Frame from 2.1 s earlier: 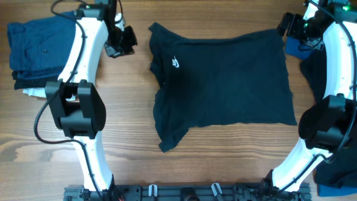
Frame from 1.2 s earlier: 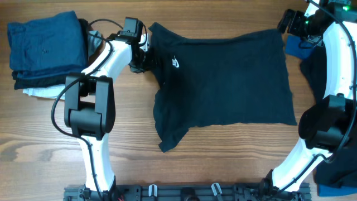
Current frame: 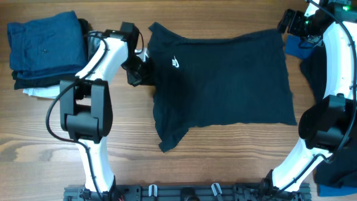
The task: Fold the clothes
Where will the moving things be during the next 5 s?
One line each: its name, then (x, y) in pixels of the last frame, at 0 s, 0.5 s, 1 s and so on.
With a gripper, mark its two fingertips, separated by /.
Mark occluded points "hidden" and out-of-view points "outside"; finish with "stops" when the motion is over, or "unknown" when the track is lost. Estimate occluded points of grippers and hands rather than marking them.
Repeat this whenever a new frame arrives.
dark t-shirt with white logo: (218, 82) (218, 82) (218, 82) (217, 82) (214, 83) (212, 83) (210, 83) stops
robot's left gripper: (156, 84)/(156, 84) (157, 98)/(157, 98) (141, 92)/(141, 92) (162, 92)/(162, 92) (153, 98)/(153, 98) (136, 81)/(142, 81) (133, 51)/(148, 46) (117, 63)/(135, 59) (119, 85)/(136, 80) (119, 86)/(140, 79) (118, 87)/(141, 79)
robot's right gripper: (279, 26)/(305, 35) (279, 26)/(305, 35) (279, 26)/(305, 35) (279, 26)/(305, 35) (279, 26)/(305, 35) (279, 26)/(305, 35) (279, 25)/(305, 34) (279, 63)/(280, 63) (289, 107)/(296, 111) (267, 122)/(277, 132) (269, 120)/(275, 127)

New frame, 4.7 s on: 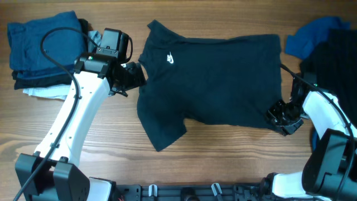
dark t-shirt with white logo: (208, 83) (208, 83) (208, 83) (208, 83) (208, 83) (208, 83) (209, 82) (211, 79) (212, 73) (211, 69) (211, 69)
robot's left gripper: (119, 86)/(140, 79) (118, 87)/(142, 79) (117, 87)/(142, 79) (127, 107)/(135, 103) (150, 137)/(161, 134) (150, 144)/(163, 141) (156, 144)/(156, 144) (149, 126)/(149, 126) (148, 81)/(148, 81) (142, 78)/(146, 77) (149, 94)/(159, 96)
robot's right gripper: (267, 121)/(276, 130) (269, 125)/(272, 128) (269, 121)/(273, 126) (272, 122)/(272, 122) (272, 120)/(272, 120) (272, 119)/(272, 120) (272, 120)/(272, 120) (276, 112)/(276, 112) (285, 90)/(285, 91) (285, 80)/(285, 80) (283, 81)/(283, 81)

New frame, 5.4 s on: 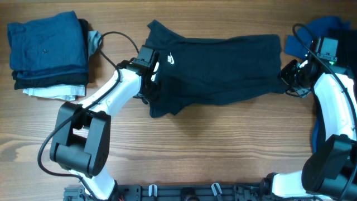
dark t-shirt with white logo: (211, 69) (211, 69) (212, 66) (213, 62) (214, 59) stops
robot's left gripper: (145, 93)/(156, 95) (151, 97)/(153, 98) (152, 78)/(152, 78) (142, 62)/(142, 62) (146, 58)/(146, 58) (139, 49)/(154, 49) (134, 74)/(135, 74) (145, 84)/(145, 84) (171, 73)/(177, 75) (171, 70)/(175, 72) (167, 73)/(174, 77)
robot's right gripper: (283, 80)/(283, 81) (283, 81)/(283, 81) (283, 81)/(283, 81) (286, 79)/(287, 80) (281, 72)/(281, 72) (272, 56)/(293, 68) (265, 77)/(265, 77) (261, 80)/(261, 80) stops

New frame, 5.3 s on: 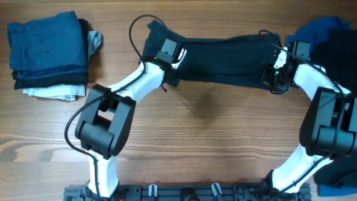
robot's left gripper: (168, 72)/(174, 75) (169, 71)/(173, 74) (167, 74)/(172, 79) (169, 68)/(171, 71) (164, 61)/(166, 62) (163, 67)/(172, 75) (166, 69)/(174, 77) (164, 68)/(168, 73) (163, 65)/(167, 69) (168, 63)/(168, 63) (165, 41)/(166, 42)

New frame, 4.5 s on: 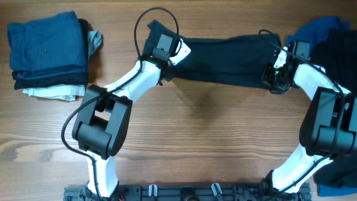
dark t-shirt with white logo: (213, 59) (212, 59) (212, 59) (212, 59) (212, 59) (212, 60) (209, 65) (206, 70) (202, 75) (202, 75) (204, 72)
robot's left gripper: (168, 63)/(168, 63) (165, 41)/(166, 42) (125, 62)/(138, 62) (137, 77)/(147, 78) (147, 74)/(157, 76) (149, 77)/(149, 77) (137, 92)/(137, 92) (116, 53)/(133, 52) (137, 62)/(147, 61) (140, 65)/(149, 64) (138, 62)/(146, 62)
robot's right gripper: (260, 79)/(261, 79) (261, 78)/(261, 79) (261, 79)/(262, 79) (261, 78)/(262, 79) (261, 78)/(262, 78) (265, 80)/(266, 81) (270, 96)/(270, 96) (274, 73)/(274, 73) (241, 78)/(241, 78) (234, 84)/(234, 84) (241, 71)/(242, 71)

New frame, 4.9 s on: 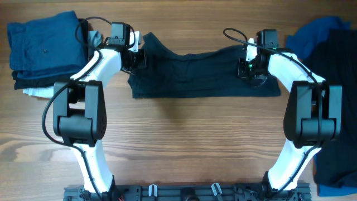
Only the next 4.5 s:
dark t-shirt with white logo: (203, 72) (207, 70) (207, 70) (207, 70) (207, 70) (207, 70) (207, 70) (207, 70) (207, 70) (209, 67)
robot's left gripper: (140, 63)/(149, 62) (133, 41)/(145, 39) (156, 49)/(164, 46) (156, 54)/(164, 51) (157, 54)/(161, 52) (156, 45)/(156, 45) (156, 47)/(156, 47) (156, 49)/(156, 49) (156, 49)/(156, 49) (149, 50)/(156, 47)
robot's right gripper: (238, 73)/(239, 73) (249, 51)/(254, 52) (250, 56)/(255, 56) (250, 57)/(254, 58) (250, 57)/(255, 58) (251, 54)/(255, 55) (260, 30)/(273, 31) (258, 35)/(270, 38) (265, 39)/(265, 39) (268, 30)/(268, 30)

